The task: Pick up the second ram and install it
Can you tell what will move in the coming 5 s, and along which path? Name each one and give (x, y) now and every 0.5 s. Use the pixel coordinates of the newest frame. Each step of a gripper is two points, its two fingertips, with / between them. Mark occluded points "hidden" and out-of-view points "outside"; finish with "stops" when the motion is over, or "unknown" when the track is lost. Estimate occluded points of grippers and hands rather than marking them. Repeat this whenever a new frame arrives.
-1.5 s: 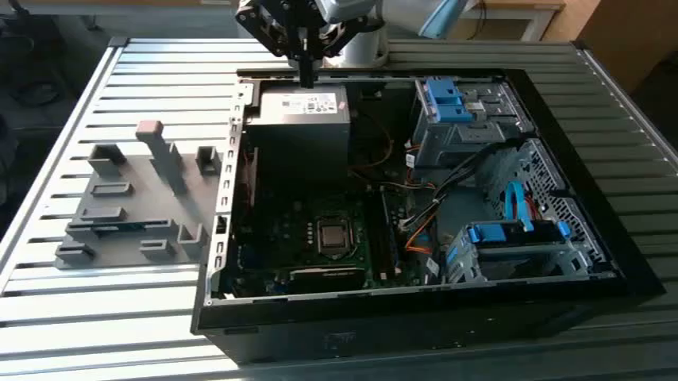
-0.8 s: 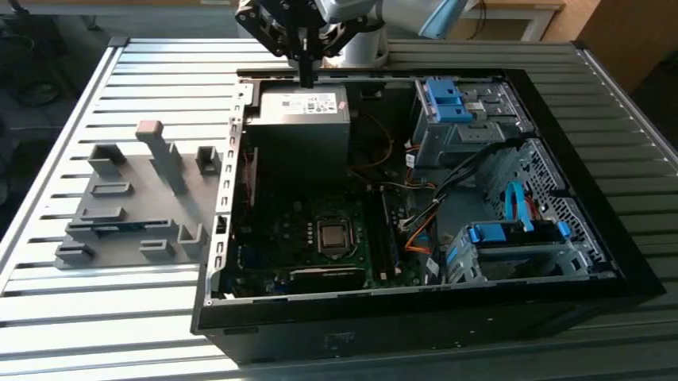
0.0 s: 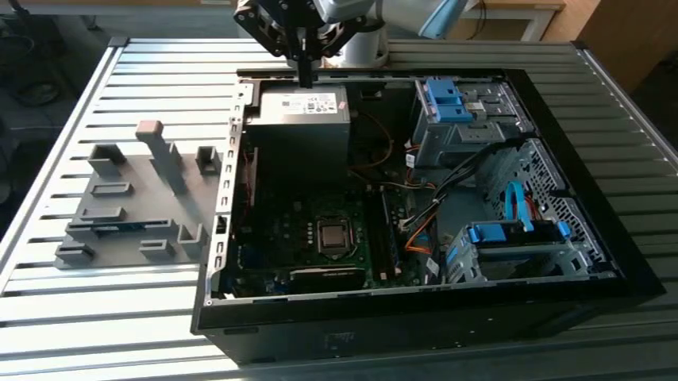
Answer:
gripper: (307, 85)/(306, 85) (305, 85)/(305, 85) (304, 85)/(304, 85) (301, 85)/(300, 85) (296, 85)/(296, 85) (294, 85)/(293, 85) (291, 85)/(291, 85) (289, 85)/(289, 85) (288, 85)/(287, 85) stops

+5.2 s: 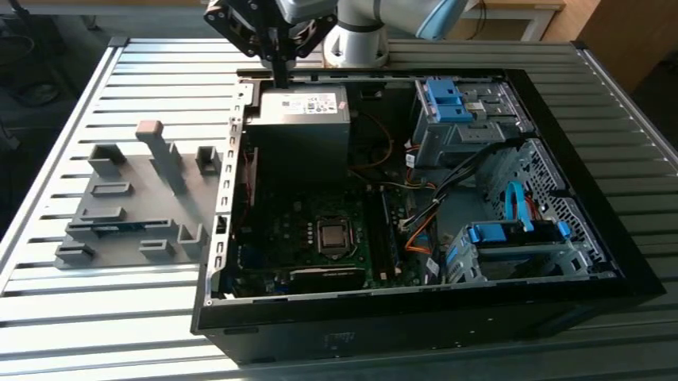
gripper: (283, 85)/(283, 85) (282, 85)/(282, 85) (281, 85)/(280, 85) (280, 85)/(279, 85) (277, 86)/(277, 86) (274, 86)/(273, 86) (269, 86)/(269, 86) (263, 86)/(263, 86) (257, 86)/(256, 86) (250, 86)/(250, 86) (246, 86)/(245, 86)

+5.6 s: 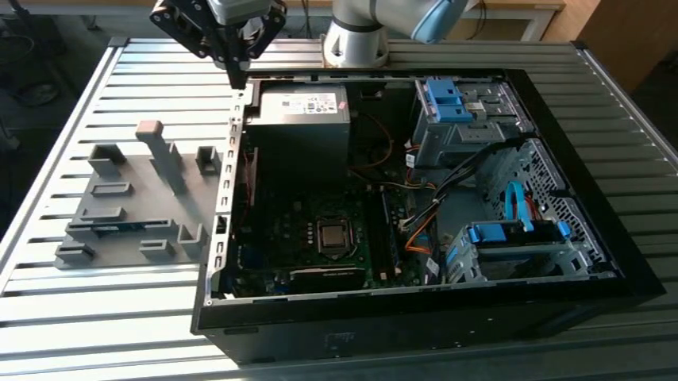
gripper: (241, 86)/(241, 86) (237, 86)/(237, 86) (234, 87)/(233, 87) (230, 87)/(229, 87) (226, 87)/(226, 87) (223, 87)/(222, 87) (219, 87)/(219, 87) (216, 88)/(215, 88) (213, 88)/(212, 88) (210, 88)/(209, 88) (207, 88)/(207, 88)

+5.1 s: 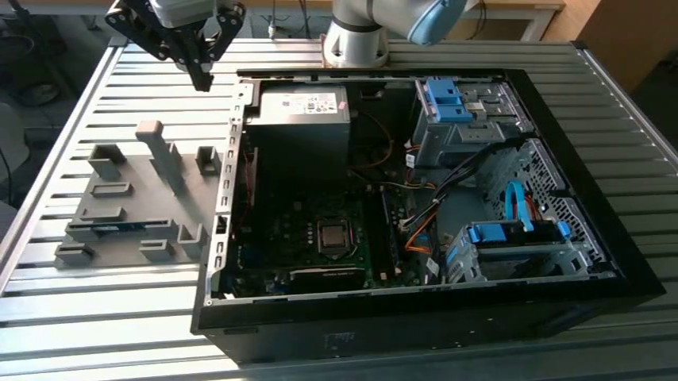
gripper: (207, 88)/(206, 88) (205, 88)/(204, 88) (202, 88)/(202, 88) (200, 88)/(200, 88) (198, 88)/(197, 88) (195, 89)/(195, 89) (193, 89)/(193, 89) (191, 89)/(190, 89) (189, 89)/(188, 89) stops

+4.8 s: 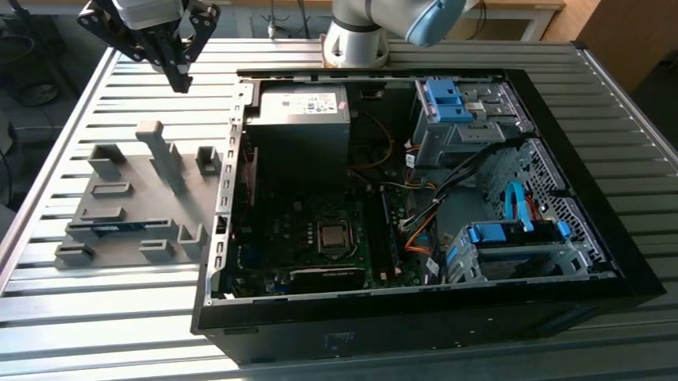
gripper: (185, 89)/(184, 89) (183, 89)/(182, 89) (181, 90)/(180, 90) (178, 90)/(178, 90) (176, 90)/(175, 90) (173, 90)/(173, 90) (170, 90)/(170, 90) (168, 90)/(168, 90) (165, 91)/(165, 91) (162, 91)/(162, 91) (159, 91)/(158, 91)

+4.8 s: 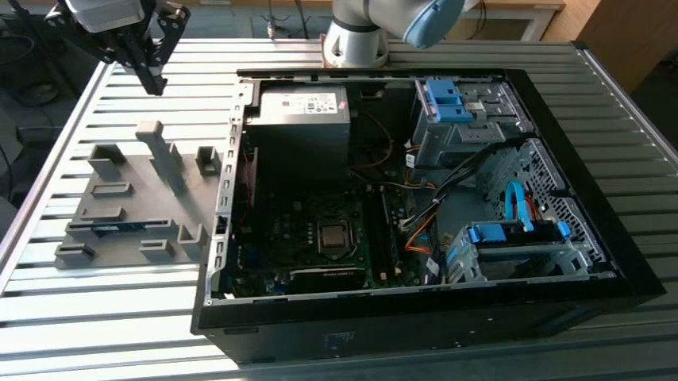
gripper: (160, 91)/(160, 91) (157, 91)/(156, 91) (154, 91)/(154, 91) (153, 91)/(152, 91) (152, 92)/(151, 92) (151, 92)/(150, 92) (150, 92)/(150, 92) (149, 92)/(149, 92) (148, 92)/(147, 92) stops

